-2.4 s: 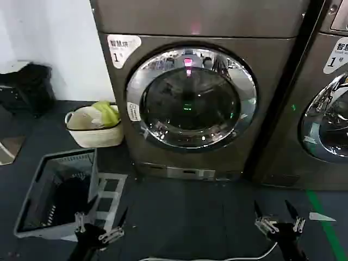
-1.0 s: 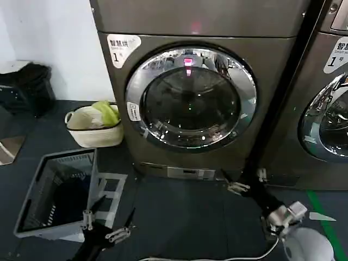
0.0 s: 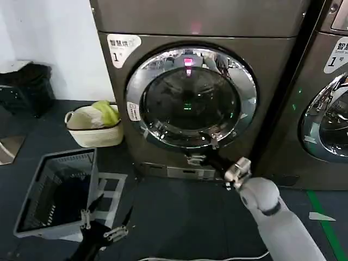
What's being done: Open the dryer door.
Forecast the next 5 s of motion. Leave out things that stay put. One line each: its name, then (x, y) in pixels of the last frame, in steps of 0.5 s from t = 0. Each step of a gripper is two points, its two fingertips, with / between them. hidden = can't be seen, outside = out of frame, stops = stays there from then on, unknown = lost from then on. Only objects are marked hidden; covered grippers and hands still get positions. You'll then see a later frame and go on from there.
round chrome-rimmed dryer door: (191, 98) (191, 98) (191, 98) (191, 98) (191, 98) (191, 98) (190, 101) (190, 105) (190, 108) (189, 112) (189, 116)
right gripper: (179, 148)/(200, 132) (162, 141)/(182, 123) (148, 136)/(166, 117) (140, 134)/(157, 115) (132, 132)/(149, 114) (125, 133)/(142, 115) (126, 140)/(141, 121) (125, 148)/(140, 127) (127, 159)/(140, 136) (130, 172)/(142, 145) (134, 184)/(144, 155)

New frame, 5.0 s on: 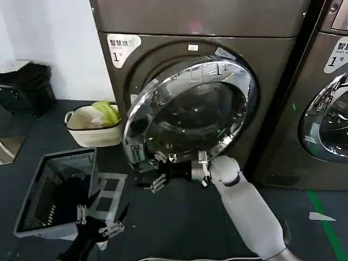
round chrome-rimmed dryer door: (189, 116) (191, 119) (192, 122) (194, 125) (197, 128) (199, 131) (199, 132) (199, 132) (204, 137) (216, 146) (235, 154)
left gripper: (101, 190)/(129, 203) (90, 178)/(119, 188) (78, 165)/(108, 174) (77, 150)/(104, 159) (110, 133)/(129, 148) (131, 134)/(145, 152) (145, 137)/(156, 160) (153, 136)/(163, 162) (167, 141)/(177, 168) (180, 147)/(192, 174) (198, 152)/(210, 180)
right gripper: (134, 184)/(144, 155) (139, 192)/(147, 161) (144, 200)/(150, 166) (150, 209)/(154, 173) (159, 218)/(161, 182) (167, 222)/(166, 185) (180, 221)/(175, 185) (201, 218)/(201, 182) (232, 200)/(244, 171) (274, 182)/(295, 161) outside

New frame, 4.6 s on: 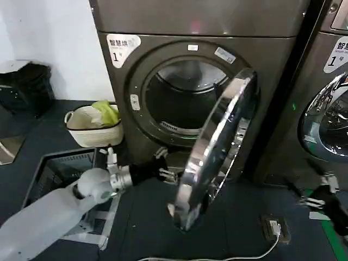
round chrome-rimmed dryer door: (219, 148) (239, 156) (260, 164) (280, 167) (297, 169) (307, 166) (314, 161) (316, 156) (318, 152) (319, 149) (318, 146)
left gripper: (182, 148)/(195, 175) (203, 153)/(214, 181) (223, 158)/(233, 187) (244, 164)/(255, 195) (265, 171)/(277, 204) (287, 180)/(300, 214) (307, 183)/(322, 218) (319, 179)/(337, 215) (328, 174)/(347, 211) (332, 171)/(347, 208) (331, 163)/(346, 200)

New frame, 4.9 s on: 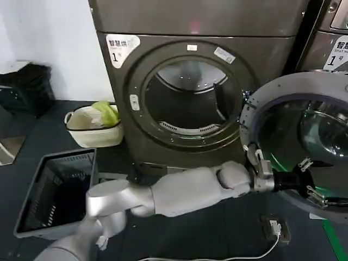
left gripper: (334, 165)/(347, 203) (321, 156)/(336, 189) (316, 151)/(331, 182) (321, 154)/(336, 185) (301, 151)/(316, 183) (272, 146)/(284, 179) (234, 140)/(244, 172) (196, 141)/(203, 171) (160, 145)/(165, 174) (130, 150)/(133, 178) (105, 154)/(106, 180)

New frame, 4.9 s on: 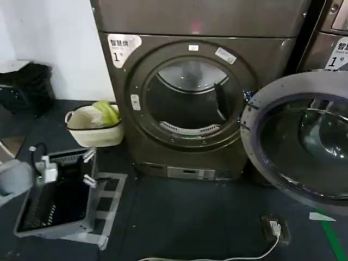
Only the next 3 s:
left gripper: (109, 153)/(110, 179) (92, 158)/(91, 184) (73, 160)/(67, 186) (60, 160)/(53, 186) (53, 162)/(45, 188) (52, 163)/(43, 189) (50, 166)/(41, 192)

